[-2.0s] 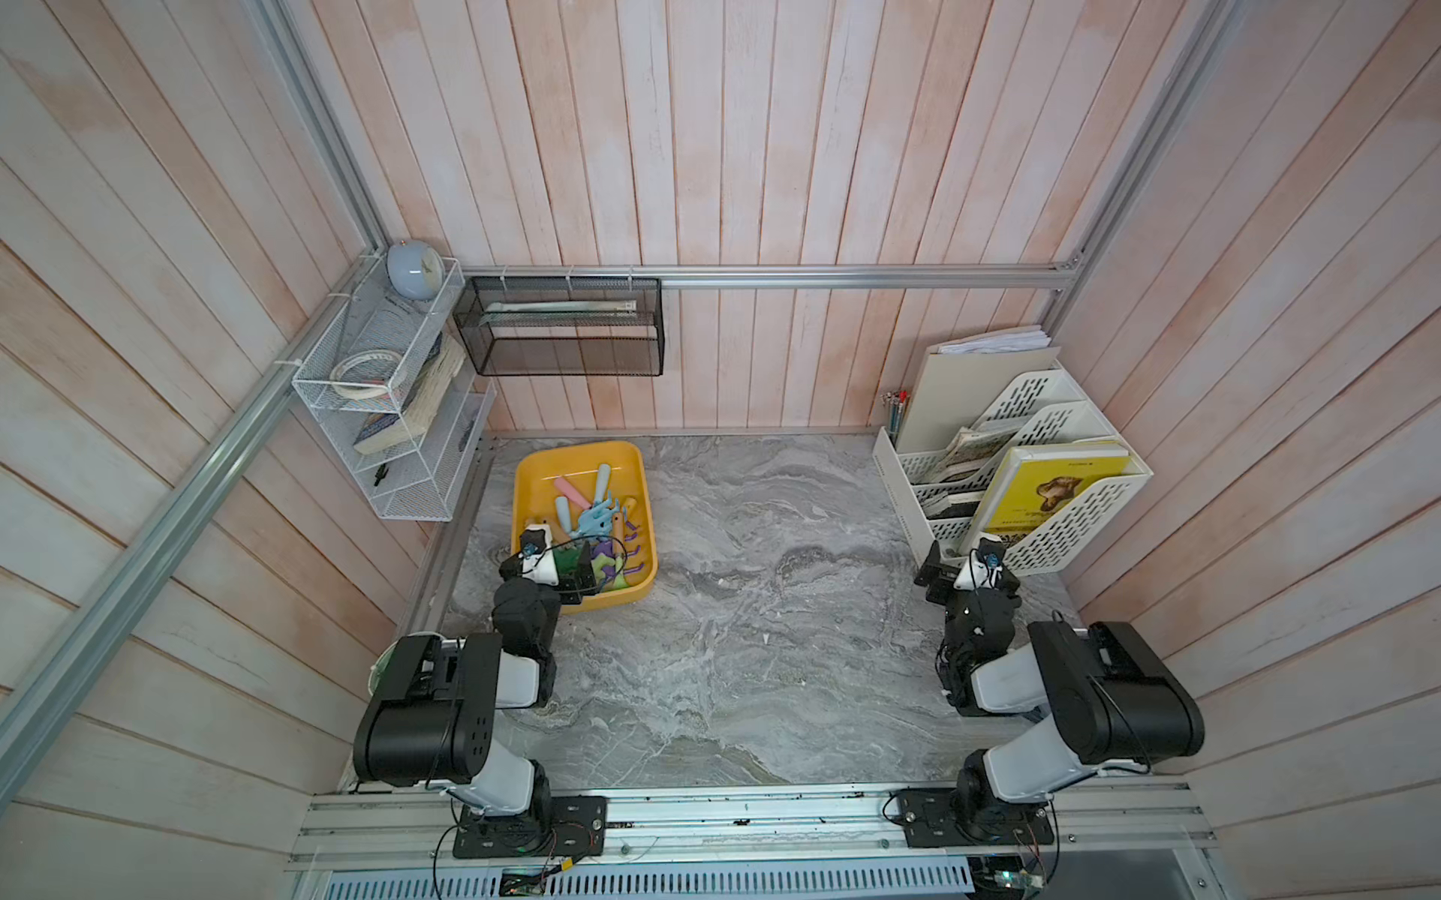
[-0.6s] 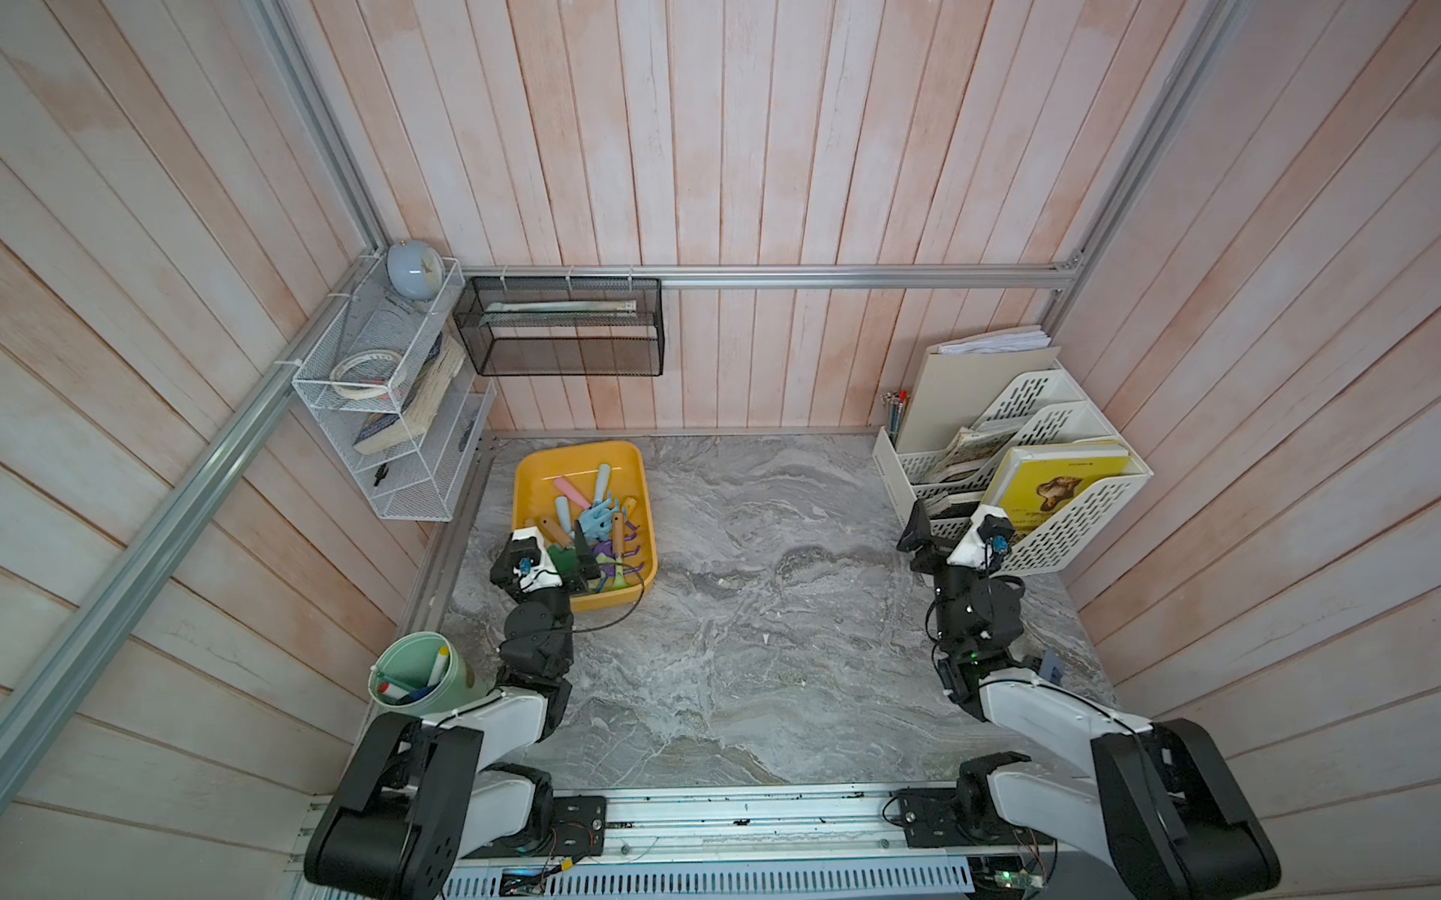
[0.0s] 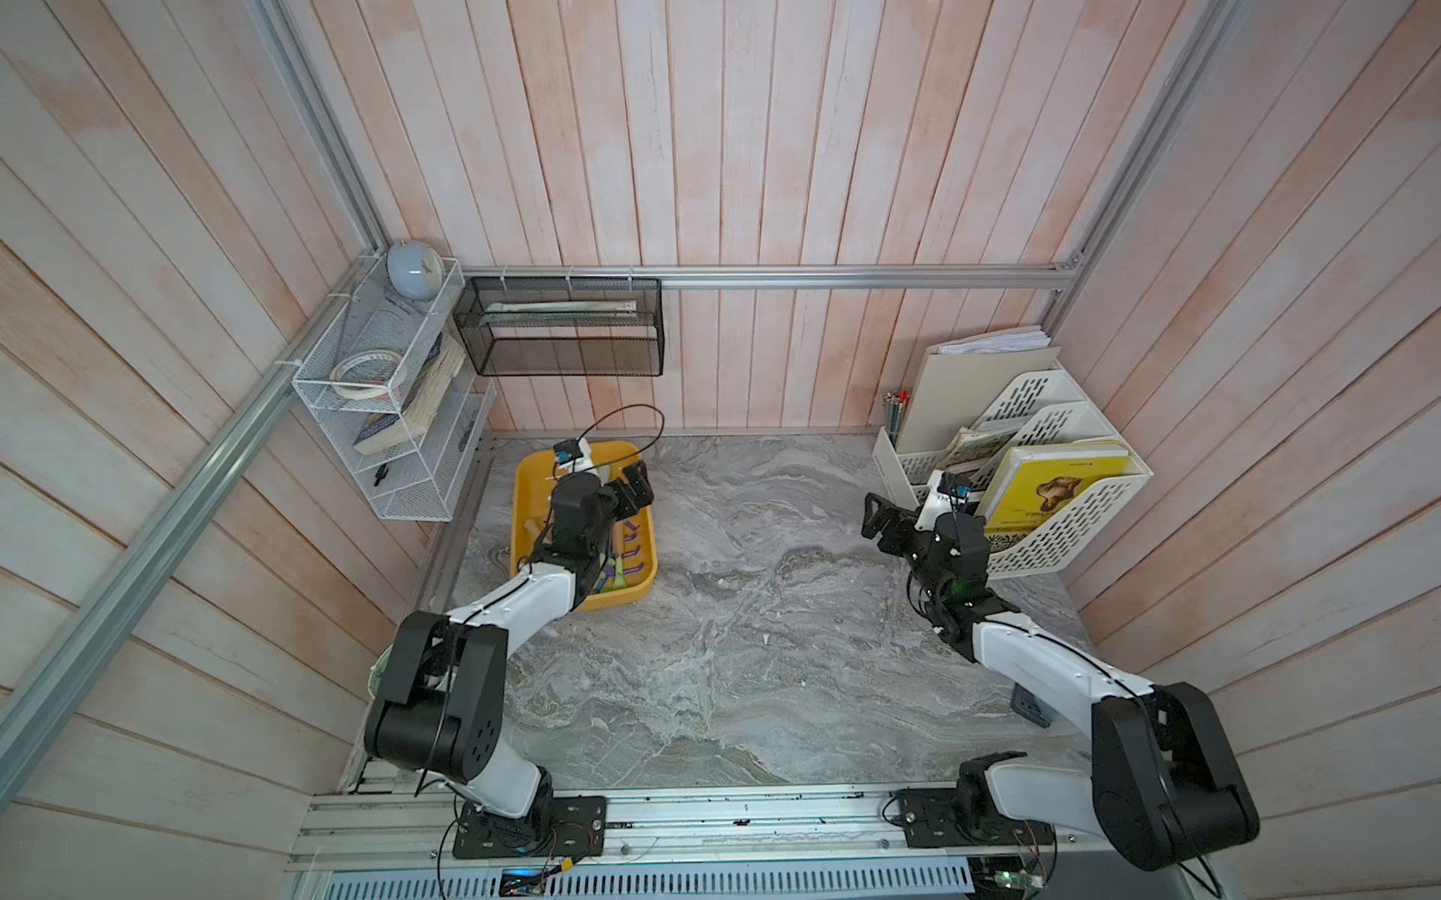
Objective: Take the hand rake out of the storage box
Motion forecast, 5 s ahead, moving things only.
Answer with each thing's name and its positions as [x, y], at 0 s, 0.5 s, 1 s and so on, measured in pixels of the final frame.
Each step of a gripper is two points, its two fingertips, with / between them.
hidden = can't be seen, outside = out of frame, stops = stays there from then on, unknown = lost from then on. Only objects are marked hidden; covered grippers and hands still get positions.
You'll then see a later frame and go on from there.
yellow storage box: [583, 524] [583, 524] [602, 522] [644, 516] [673, 511] [669, 511] [680, 515] [733, 514] [785, 513] [806, 513] [806, 513]
dark green hand rake with wooden handle: hidden hidden hidden hidden [637, 524] [637, 524] [655, 533] [708, 531] [760, 529] [781, 529] [781, 529]
light green hand rake with wooden handle: [592, 569] [592, 569] [606, 567] [634, 561] [655, 558] [655, 558] [678, 562] [731, 560] [785, 557] [806, 556] [806, 556]
robot's left gripper: [596, 483]/[641, 466] [625, 493]/[664, 482] [656, 491]/[674, 487] [731, 494]/[757, 485] [630, 459]/[674, 443] [588, 480]/[635, 464] [585, 484]/[632, 468] [608, 491]/[652, 477] [684, 474]/[729, 469] [760, 496]/[793, 500] [758, 516]/[781, 517]
robot's right gripper: [870, 496]/[917, 509] [852, 513]/[898, 522] [845, 515]/[890, 524] [824, 522]/[866, 527] [731, 521]/[765, 524] [719, 524]/[739, 526] [742, 514]/[750, 515] [804, 511]/[809, 511] [862, 507]/[868, 508] [860, 514]/[899, 517] [859, 503]/[898, 508]

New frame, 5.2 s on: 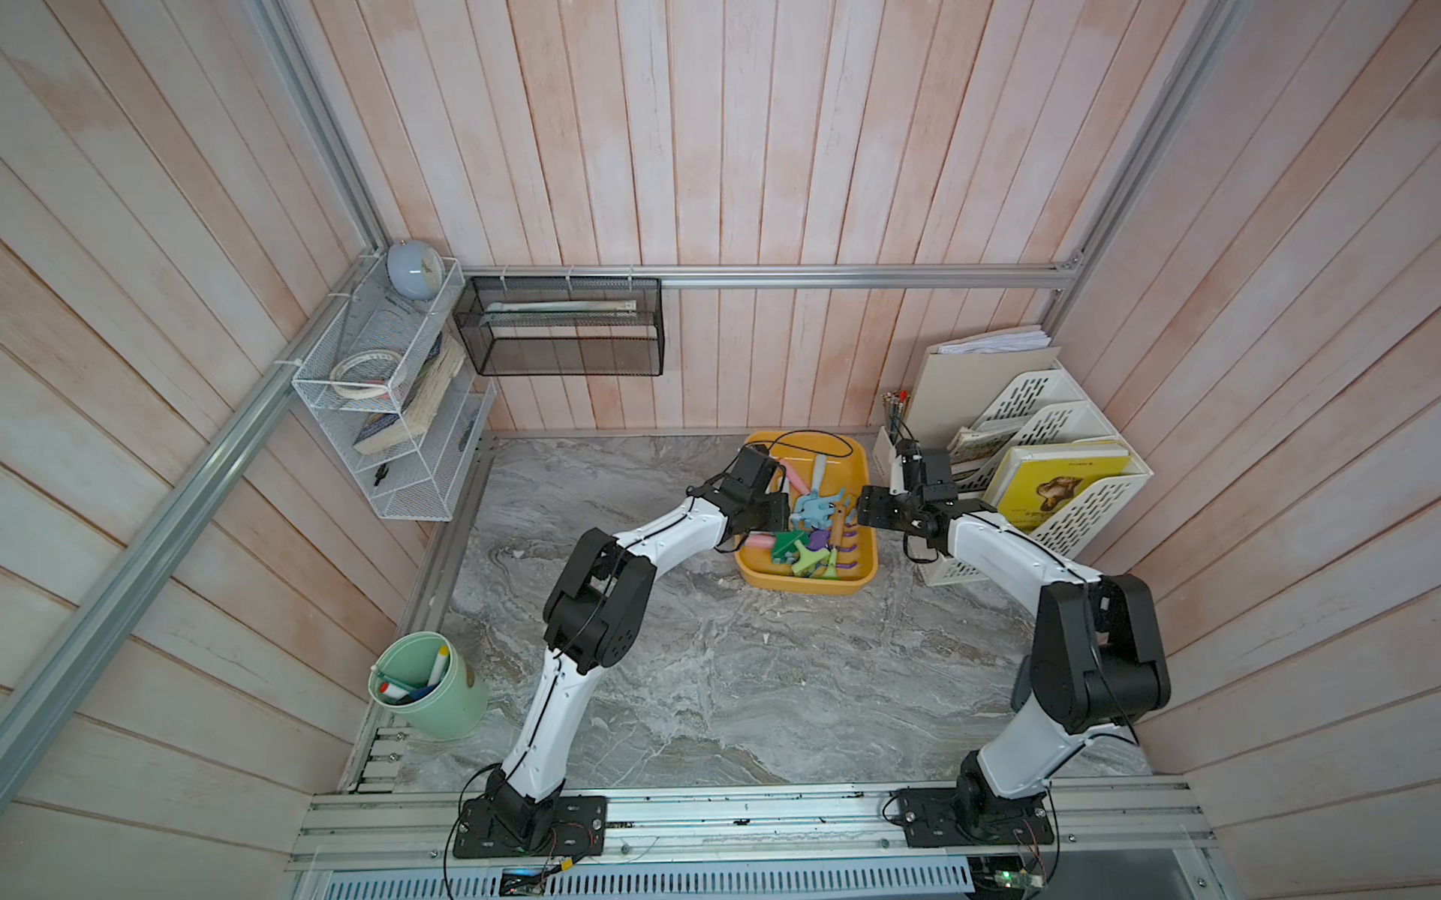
yellow storage box: [806, 513] [806, 513] [806, 513] [806, 513] [806, 513] [804, 513] [797, 513] [787, 512] [776, 511] stops
dark green hand rake with wooden handle: [781, 529] [781, 529] [781, 529] [776, 527] [768, 528] [758, 531] [750, 532] [740, 533] [729, 535] stops
light green hand rake with wooden handle: [806, 556] [805, 553] [804, 551] [795, 553] [783, 554] [770, 556] [762, 555] [753, 554] [744, 552] stops
robot's left gripper: [762, 512]/[788, 512] [765, 505]/[788, 508] [772, 496]/[792, 499] [766, 505]/[795, 509] [777, 507]/[791, 510] [765, 495]/[788, 499] [772, 495]/[795, 501] [733, 492]/[765, 499] [708, 481]/[745, 485] [682, 490]/[712, 489] [702, 489]/[715, 489]
robot's right gripper: [858, 503]/[896, 508] [856, 507]/[894, 513] [855, 507]/[893, 512] [854, 511]/[891, 516] [851, 511]/[888, 517] [839, 514]/[873, 520] [838, 512]/[871, 518] [838, 512]/[871, 518] [837, 513]/[870, 520] [835, 517]/[867, 524] [821, 509]/[850, 515]

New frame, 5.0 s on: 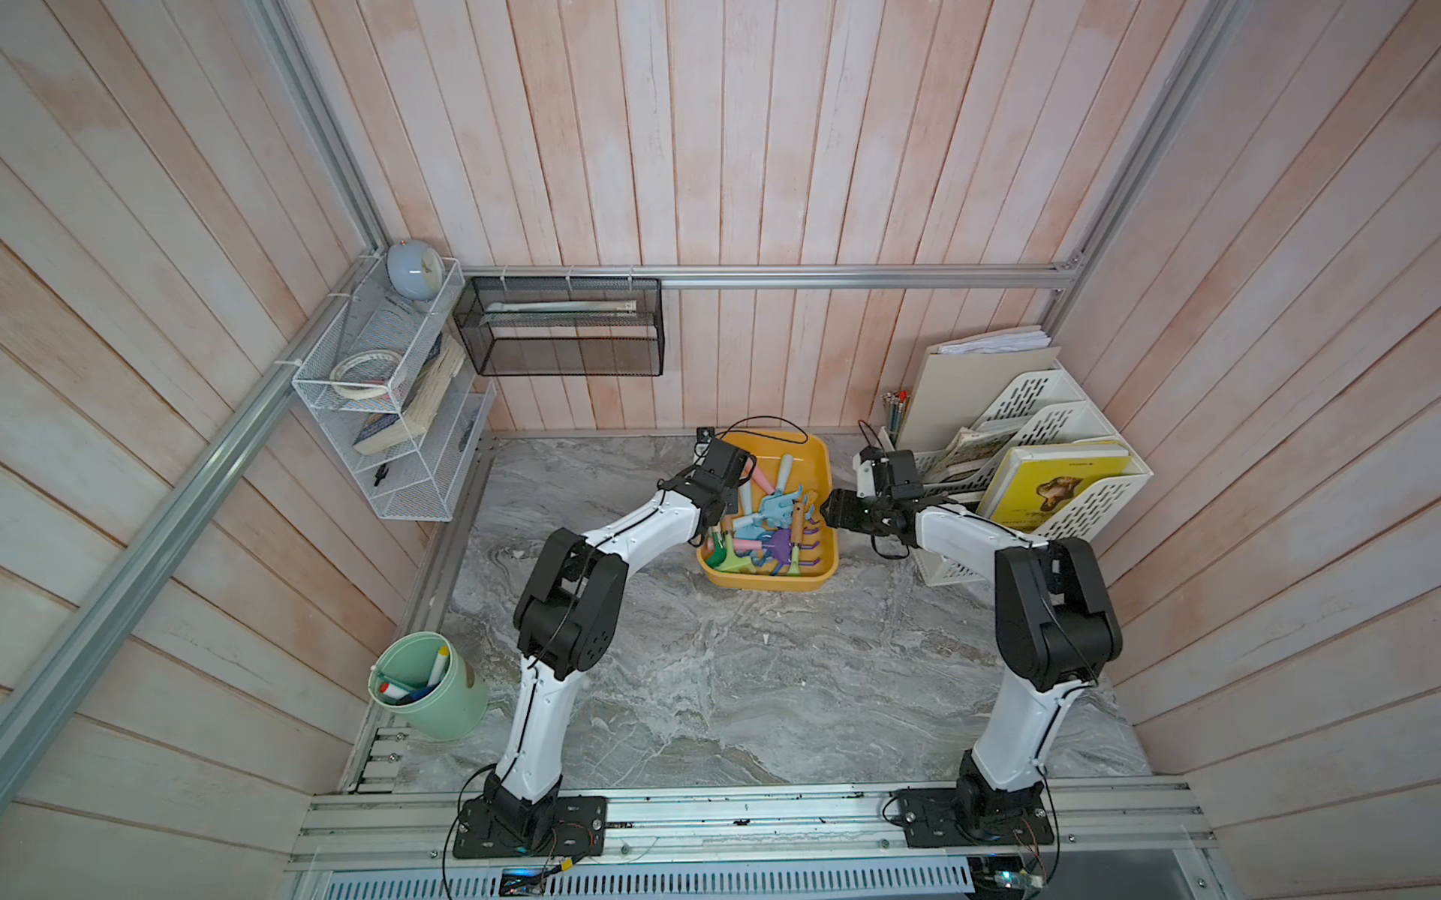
yellow storage box: [768, 511] [782, 508] [795, 508] stops
dark green hand rake with wooden handle: [718, 535] [731, 529] [744, 519] [759, 497] [766, 490] [775, 500] [783, 515] [783, 517] [783, 516] [776, 514] [763, 511]
light green hand rake with wooden handle: [736, 551] [747, 547] [758, 539] [763, 515] [769, 512] [780, 524] [793, 540] [793, 544] [789, 530] [787, 521] [786, 515]
robot's left gripper: [702, 489]/[715, 489] [713, 483]/[726, 483] [733, 466]/[746, 466] [743, 440]/[757, 441] [745, 436]/[758, 437] [762, 446]/[774, 447] [765, 468]/[778, 468] [763, 474]/[775, 474] [757, 459]/[769, 459] [736, 448]/[748, 448] [742, 453]/[753, 453]
robot's right gripper: [821, 509]/[850, 514] [835, 515]/[842, 516] [856, 515]/[861, 516] [859, 522]/[885, 525] [811, 501]/[844, 499] [797, 514]/[822, 516] [806, 499]/[822, 511] [796, 494]/[810, 507] [788, 495]/[801, 506] [783, 503]/[796, 519] [773, 499]/[782, 520]

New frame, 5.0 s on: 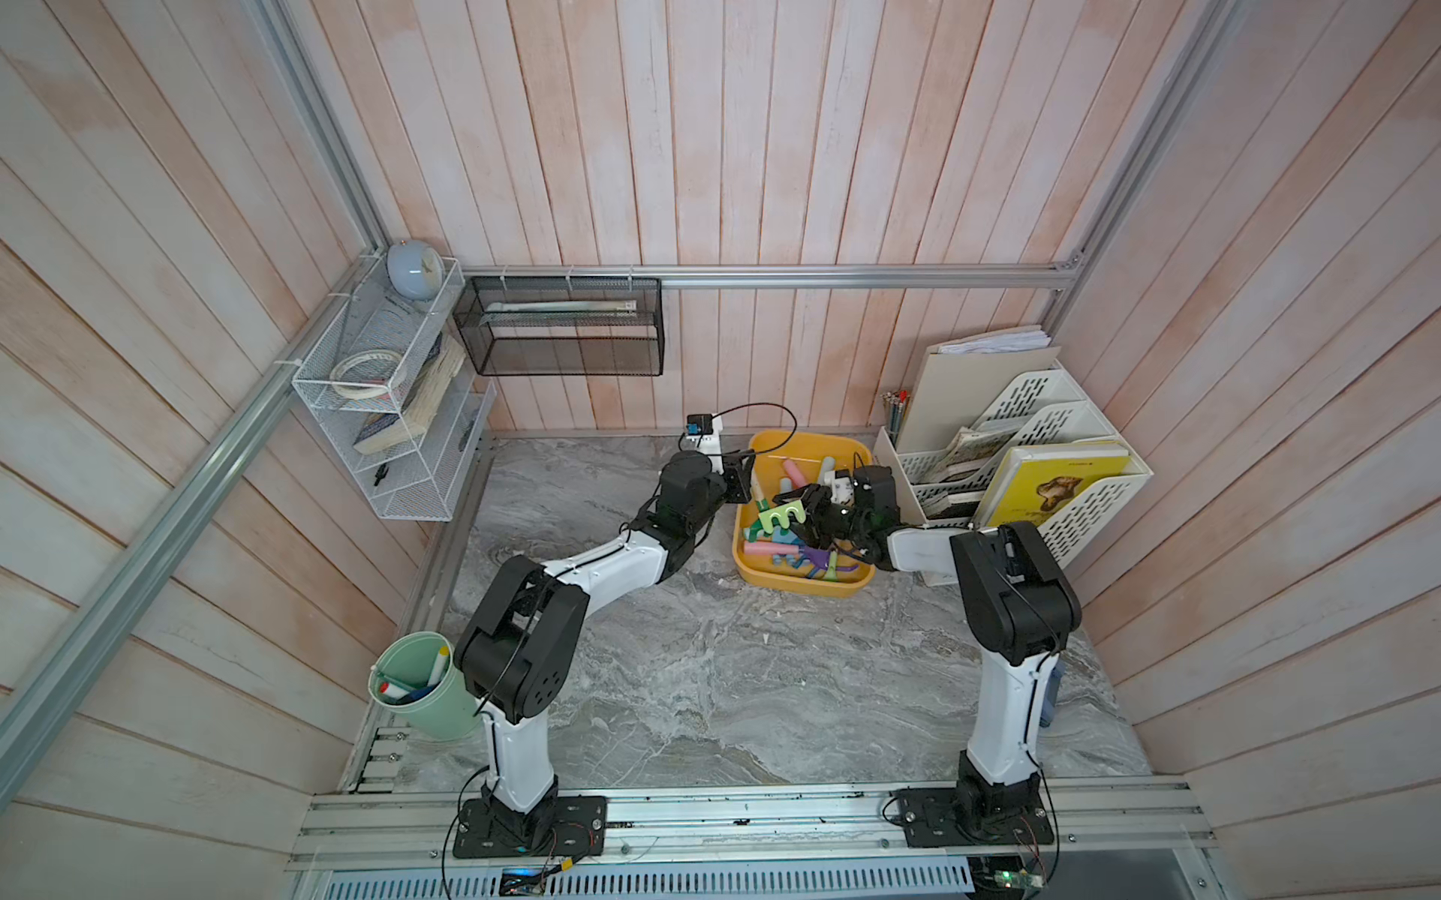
dark green hand rake with wooden handle: [763, 511] [763, 511] [763, 513] [763, 517] [763, 520] [771, 506] [777, 481] [775, 463] [775, 465] [739, 437] [673, 474]
light green hand rake with wooden handle: [786, 515] [793, 515] [795, 549] [798, 555] [799, 558] [797, 557] [794, 555] stops
robot's left gripper: [742, 453]/[753, 453] [742, 455]/[754, 455] [742, 456]/[754, 456] [749, 448]/[760, 449] [760, 462]/[770, 466] [692, 467]/[723, 466] [674, 482]/[700, 470] [729, 492]/[740, 480] [745, 487]/[752, 481] [742, 459]/[743, 459] [641, 443]/[642, 444]
robot's right gripper: [773, 499]/[782, 520] [779, 503]/[784, 518] [824, 490]/[838, 506] [790, 498]/[811, 496] [754, 510]/[765, 498] [749, 501]/[754, 497] [775, 449]/[783, 450] [776, 445]/[784, 446] [770, 447]/[778, 447] [763, 454]/[786, 452] [842, 468]/[877, 467]

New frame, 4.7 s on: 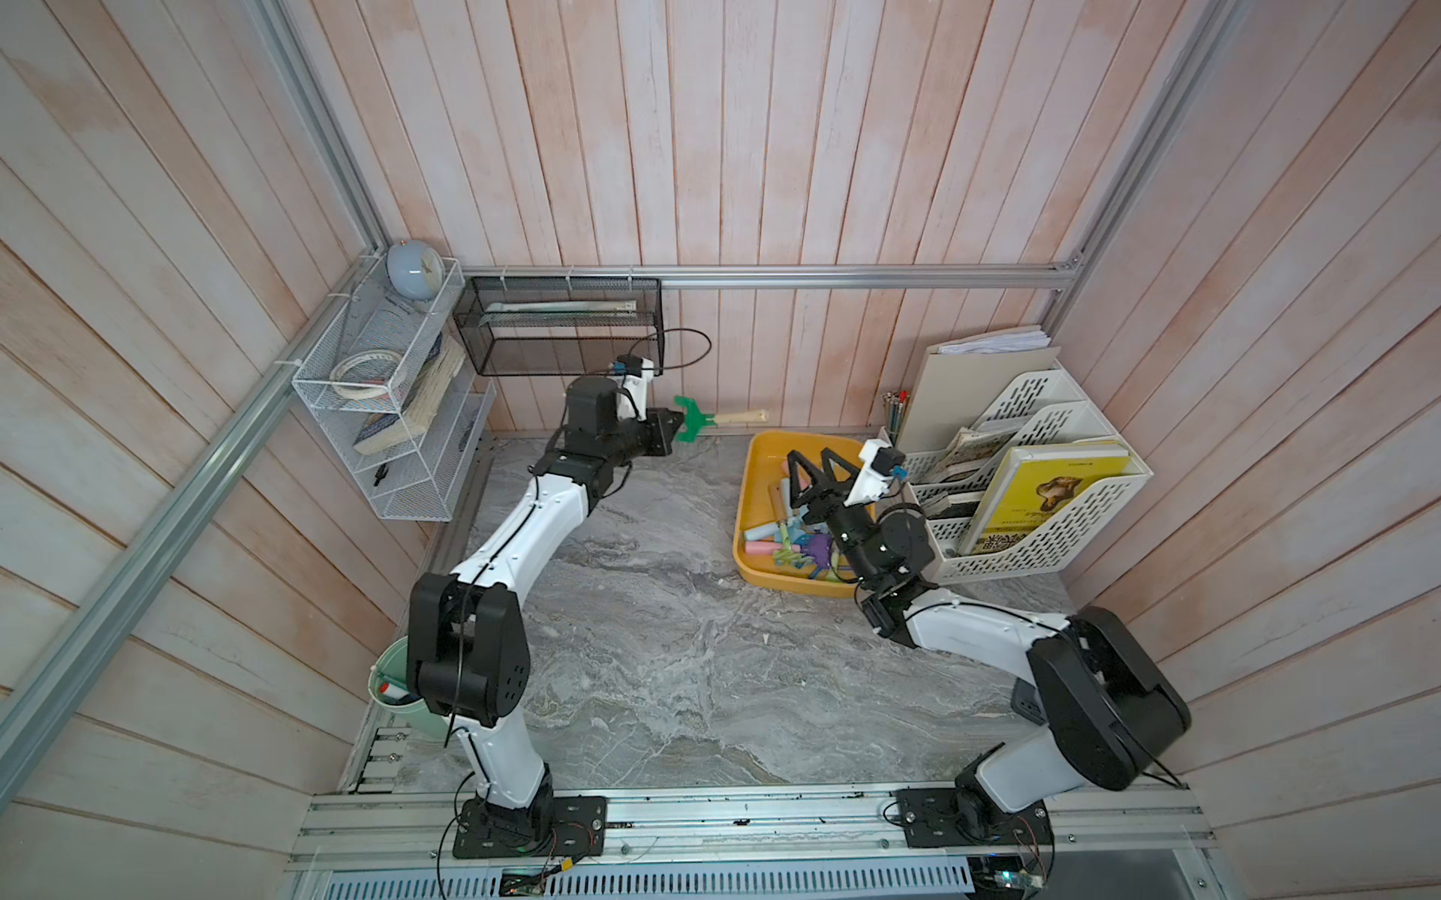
dark green hand rake with wooden handle: [716, 418] [644, 511] [635, 525] [626, 540] [627, 538] [627, 537] [628, 535] [606, 529] [592, 529] [558, 522] [558, 517]
robot's left gripper: [684, 418]/[685, 418] [618, 486]/[619, 487] [602, 519]/[609, 525] [576, 492]/[619, 511] [643, 528]/[691, 508] [622, 553]/[657, 527] [631, 535]/[649, 525] [595, 535]/[613, 528] [587, 527]/[597, 525] [559, 517]/[568, 517] [541, 508]/[587, 513]
robot's right gripper: [789, 454]/[820, 451] [844, 474]/[880, 474] [830, 488]/[866, 488] [833, 487]/[869, 487] [837, 486]/[874, 486] [835, 492]/[873, 491] stops

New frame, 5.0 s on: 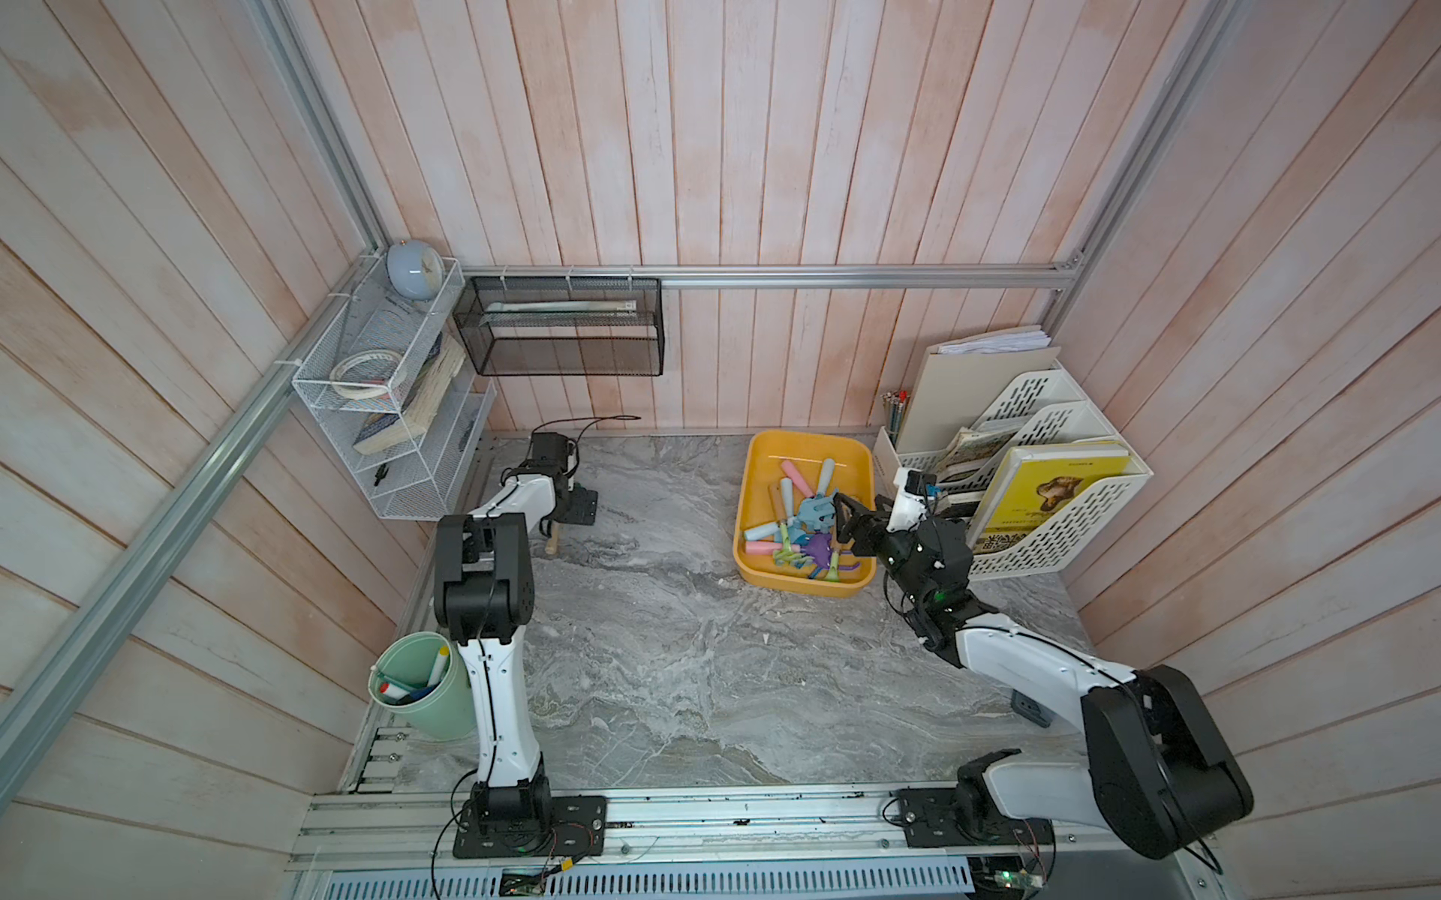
light green hand rake with wooden handle: [788, 549] [788, 549] [788, 549] [788, 549] [788, 547] [790, 545] [777, 538] [709, 558] [642, 578] stops
robot's left gripper: [541, 508]/[587, 513] [633, 438]/[687, 435] [765, 469]/[812, 479] [763, 497]/[788, 497] [782, 499]/[793, 499] [778, 502]/[805, 504] [785, 508]/[796, 508] [741, 463]/[752, 462] [624, 540]/[633, 532] [623, 559]/[637, 544] [597, 509]/[647, 502]
robot's right gripper: [836, 496]/[875, 497] [847, 491]/[885, 497] [879, 497]/[918, 509] [882, 500]/[921, 514] [880, 502]/[917, 516] [879, 502]/[916, 516] [882, 501]/[918, 515] [856, 506]/[886, 513] [740, 520]/[765, 511] [756, 517]/[789, 508] [766, 514]/[801, 504]

